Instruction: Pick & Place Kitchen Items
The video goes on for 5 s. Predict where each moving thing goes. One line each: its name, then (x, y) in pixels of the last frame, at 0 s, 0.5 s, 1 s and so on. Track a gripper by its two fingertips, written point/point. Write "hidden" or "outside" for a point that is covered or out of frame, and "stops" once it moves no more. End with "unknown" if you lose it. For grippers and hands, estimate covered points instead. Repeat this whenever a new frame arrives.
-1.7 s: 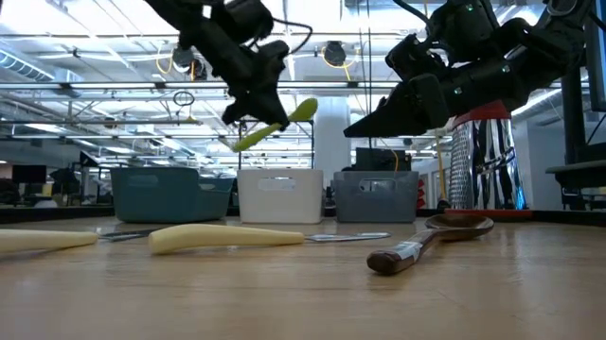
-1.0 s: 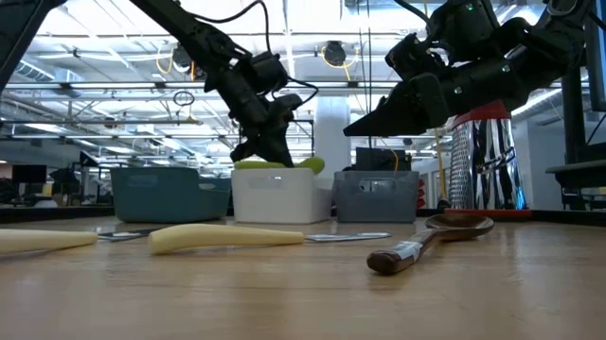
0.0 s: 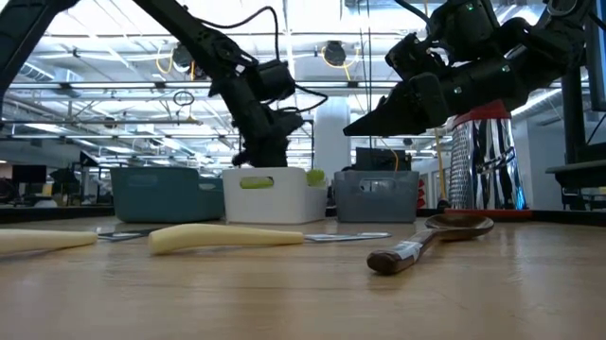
robot's left gripper: (285, 187)/(287, 187) (286, 205)/(288, 204) (284, 205)/(292, 202) (296, 153)/(302, 148) (293, 132)/(297, 125) (297, 123)/(303, 118) stops
robot's right gripper: (349, 131)/(348, 132) (349, 131)/(348, 132) (349, 130)/(349, 134) (354, 138)/(354, 144) (366, 159)/(366, 165) (383, 178)/(384, 183) (453, 164)/(455, 176) outside outside outside outside

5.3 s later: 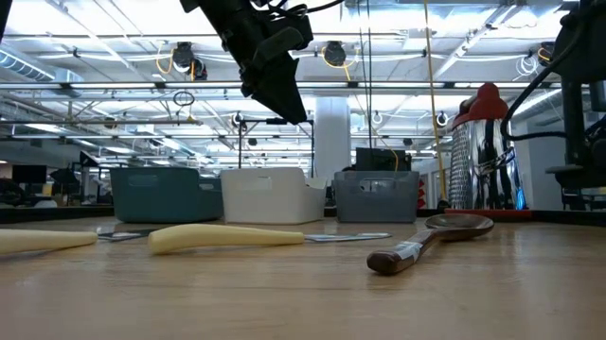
light wooden spoon: hidden (602, 216) (569, 204) (502, 175) (429, 141) (398, 130) (359, 105) (328, 92) (306, 87) (293, 85) (291, 90)
robot's left gripper: (299, 122)/(304, 120) (298, 122)/(304, 120) (299, 122)/(304, 120) (306, 116)/(313, 113) (296, 90)/(303, 86) (270, 86)/(276, 81) (277, 108)/(283, 100) (291, 103)/(295, 94) (291, 100)/(296, 91) (287, 111)/(292, 104) (288, 110)/(289, 110)
robot's right gripper: outside outside outside (473, 150)/(473, 151) (415, 118)/(415, 118) (390, 110)/(390, 110) (355, 88)/(355, 88) (332, 83)/(332, 83) (305, 73)/(306, 74) (298, 71)/(298, 72) (297, 74)/(298, 76)

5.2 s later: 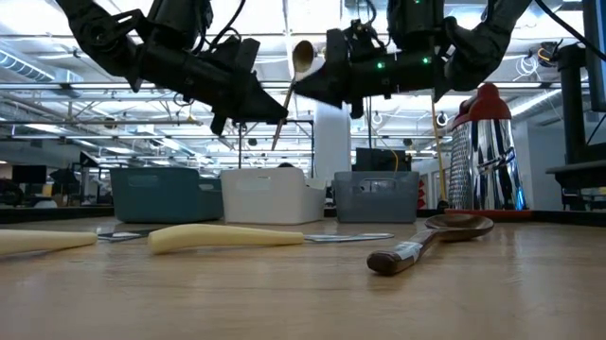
light wooden spoon: (290, 93) (275, 137) (262, 151) (263, 146) (267, 175) (267, 188) stops
robot's left gripper: (287, 114)/(288, 113) (271, 149)/(272, 148) (251, 156)/(251, 155) (251, 147)/(252, 147) (234, 170)/(234, 170) (247, 182)/(249, 181) (244, 185)/(249, 183) (249, 184)/(255, 180) (259, 144)/(263, 138) (261, 140)/(266, 135) (262, 137)/(267, 132)
robot's right gripper: (298, 87)/(300, 90) (299, 113)/(305, 118) (301, 118)/(307, 123) (300, 115)/(306, 120) (300, 113)/(306, 118) (300, 113)/(306, 118) (297, 116)/(300, 120) (332, 150)/(319, 156) (429, 177)/(388, 187) (457, 224)/(411, 219) (451, 262)/(422, 257)

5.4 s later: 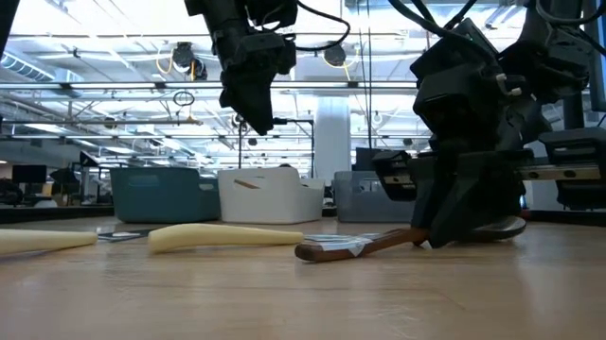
dark wooden spoon: (415, 236) (393, 203) (371, 169) (348, 136) (345, 140) (341, 144) (338, 147) (338, 147) (323, 138) (297, 125) (258, 137)
robot's left gripper: (265, 135)/(269, 129) (282, 123)/(284, 117) (266, 76)/(268, 71) (290, 92)/(287, 84) (304, 120)/(304, 112) (304, 145)/(304, 140) (307, 140)/(307, 137) (308, 137)/(308, 137) (307, 139)/(307, 139) (282, 129)/(282, 129) (237, 120)/(238, 121)
robot's right gripper: (428, 253)/(422, 252) (388, 161)/(383, 161) (364, 137)/(360, 137) (348, 139)/(346, 139) (336, 154)/(334, 153) (329, 145)/(329, 144) (329, 145)/(329, 144) (328, 142)/(328, 142) (328, 141)/(327, 140) (322, 115)/(319, 116) (322, 113)/(319, 114)

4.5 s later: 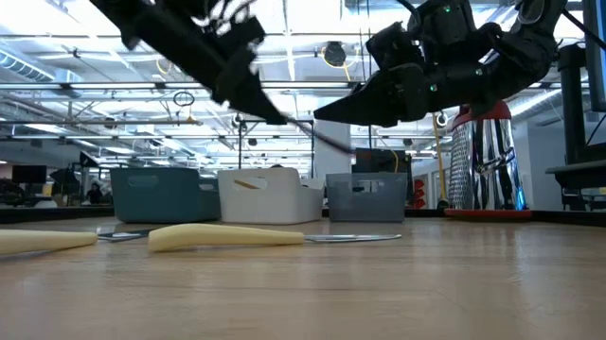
dark wooden spoon: (295, 124) (255, 138) (249, 177) (248, 183) stops
robot's left gripper: (282, 122)/(283, 122) (234, 123)/(235, 124) (228, 159)/(227, 162) (241, 154)/(239, 164) (243, 133)/(242, 146) (257, 109)/(255, 108) (248, 109)/(252, 93) (163, 144)/(177, 123) (76, 190)/(105, 170) outside/(35, 263) outside
robot's right gripper: (322, 115)/(319, 116) (322, 113)/(319, 114) (322, 112)/(319, 114) (323, 115)/(319, 116) (326, 124)/(322, 125) (334, 114)/(325, 122) (340, 107)/(327, 116) (340, 107)/(327, 116) (340, 108)/(325, 109) (331, 95)/(319, 90) (326, 97)/(316, 92)

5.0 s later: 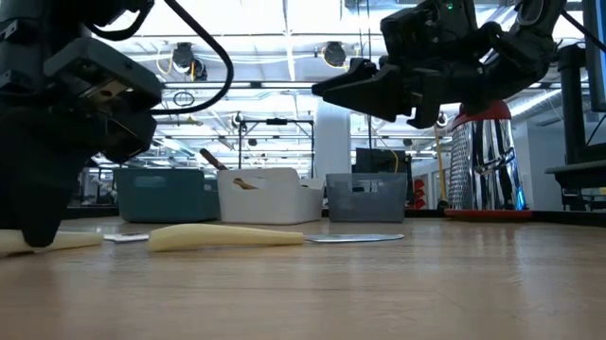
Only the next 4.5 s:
cream-handled knife: (76, 240) (79, 240) (82, 239) (83, 231) (84, 229) (168, 173) (265, 111) (319, 67) (330, 46) (330, 44)
robot's left gripper: outside outside/(3, 276) (3, 277)/outside (33, 230)/(28, 236) (41, 246)/(38, 251) (153, 188)/(155, 190) (253, 120)/(257, 119) (319, 73)/(321, 71) (328, 51)/(331, 48) (325, 50)/(329, 47)
robot's right gripper: (326, 96)/(316, 91) (326, 101)/(317, 96) (328, 105)/(318, 100) (328, 106)/(318, 103) (328, 107)/(319, 104) (325, 95)/(316, 92) (327, 99)/(319, 109) (317, 105)/(319, 114) (316, 65)/(321, 77) (307, 58)/(312, 67)

